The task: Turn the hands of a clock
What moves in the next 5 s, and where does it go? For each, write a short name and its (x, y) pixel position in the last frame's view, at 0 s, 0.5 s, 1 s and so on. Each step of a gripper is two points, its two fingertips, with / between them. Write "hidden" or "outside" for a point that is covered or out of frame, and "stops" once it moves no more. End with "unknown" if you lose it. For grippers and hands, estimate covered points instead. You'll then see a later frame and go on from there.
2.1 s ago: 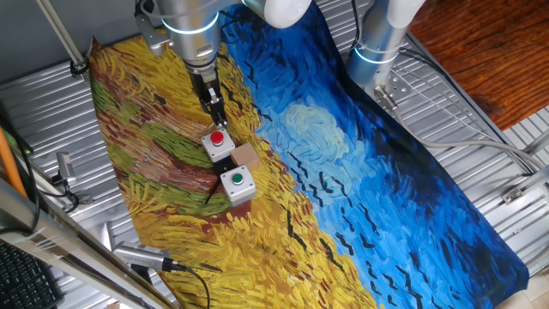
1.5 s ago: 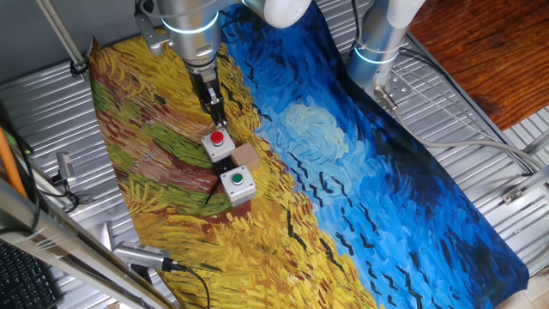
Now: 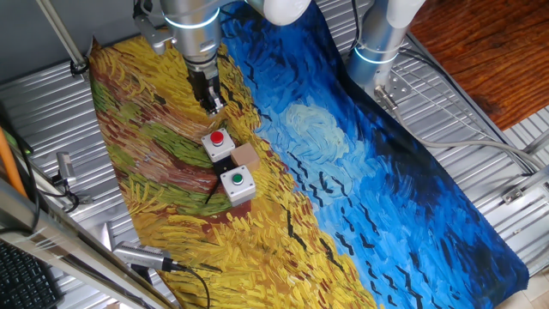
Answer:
gripper: (210, 115)/(210, 115) (189, 125)/(189, 125) (174, 129)/(174, 129) (176, 132)/(176, 132) (177, 132)/(177, 132) (176, 132)/(176, 132) (177, 132)/(177, 132) (178, 131)/(178, 131) (177, 132)/(177, 132) (177, 132)/(177, 132) (189, 148)/(189, 148)

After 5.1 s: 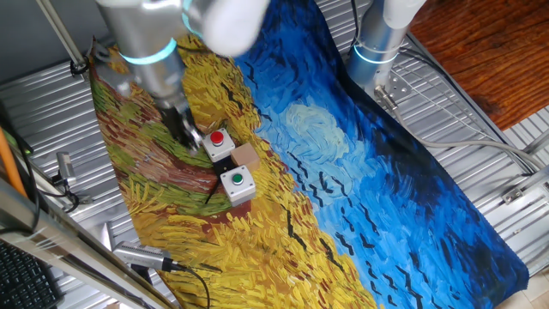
gripper: (193, 153)/(193, 153) (204, 176)/(204, 176) (205, 175)/(205, 175) (209, 189)/(209, 189) (215, 200)/(215, 200) (215, 200)/(215, 200) (216, 203)/(216, 203) (218, 216)/(218, 216) (218, 216)/(218, 216) (218, 215)/(218, 215) (215, 211)/(215, 211)

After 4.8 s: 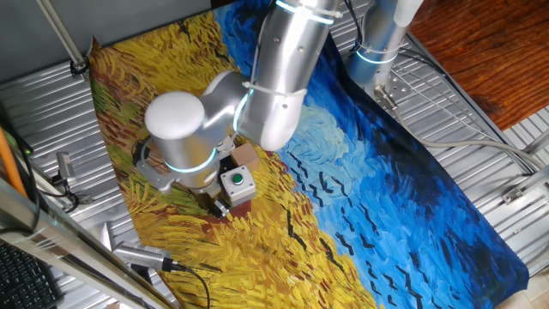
black clock hand: (213, 190) (213, 190) (213, 190) (210, 188) (207, 186) (206, 185) (206, 184) (205, 184) (204, 181) (203, 177) (202, 173)
gripper: (216, 215)/(216, 215) (215, 209)/(215, 209) (213, 206)/(213, 206) (210, 197)/(210, 197) (207, 193)/(207, 193) (206, 191)/(206, 191) (207, 195)/(207, 195) (205, 192)/(205, 192) (204, 189)/(204, 189) (203, 183)/(203, 183) (202, 178)/(202, 178)

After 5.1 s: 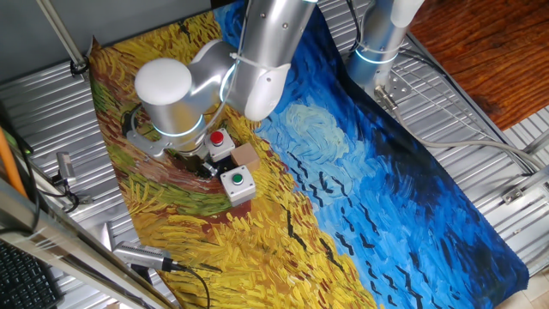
gripper: (202, 177)/(202, 177) (202, 173)/(202, 173) (203, 171)/(203, 171) (202, 174)/(202, 174) (203, 173)/(203, 173) (203, 168)/(203, 168) (202, 167)/(202, 167) (196, 168)/(196, 168) (196, 168)/(196, 168) (198, 169)/(198, 169) (178, 146)/(178, 146)

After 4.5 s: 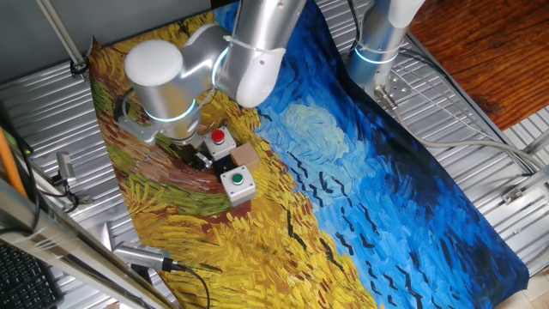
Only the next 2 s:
gripper: (198, 169)/(198, 169) (178, 146)/(178, 146) (171, 136)/(171, 136) (165, 130)/(165, 130) (156, 120)/(156, 120)

